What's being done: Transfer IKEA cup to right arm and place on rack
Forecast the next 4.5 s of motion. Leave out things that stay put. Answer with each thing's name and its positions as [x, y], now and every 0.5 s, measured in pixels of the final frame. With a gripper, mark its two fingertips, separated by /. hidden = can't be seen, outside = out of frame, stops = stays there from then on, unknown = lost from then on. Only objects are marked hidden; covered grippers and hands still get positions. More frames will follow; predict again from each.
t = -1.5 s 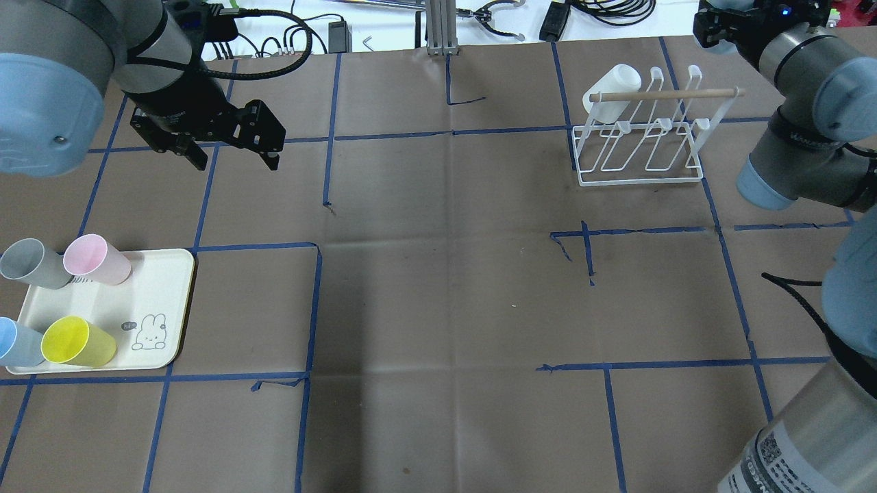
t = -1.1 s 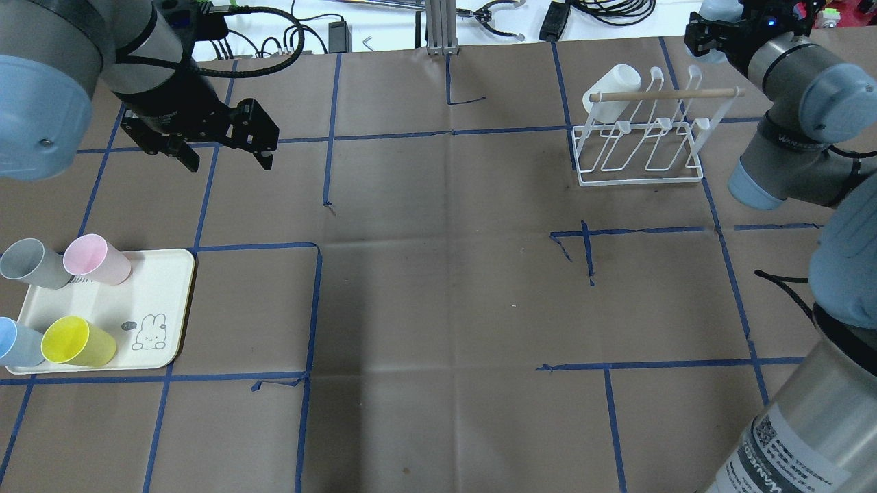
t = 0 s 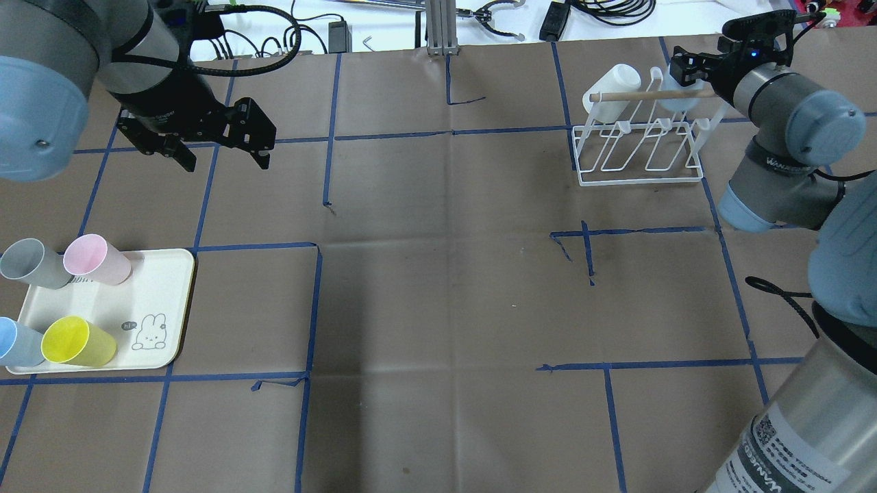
robot's right gripper: [678, 50]/[718, 41] [677, 44]/[730, 33] [687, 21]/[743, 9] [697, 14]/[755, 10] [665, 76]/[722, 78] [628, 165]/[691, 162] [575, 186]/[641, 179] [571, 175]/[639, 169] [581, 180]/[650, 172] [581, 181]/[650, 173]

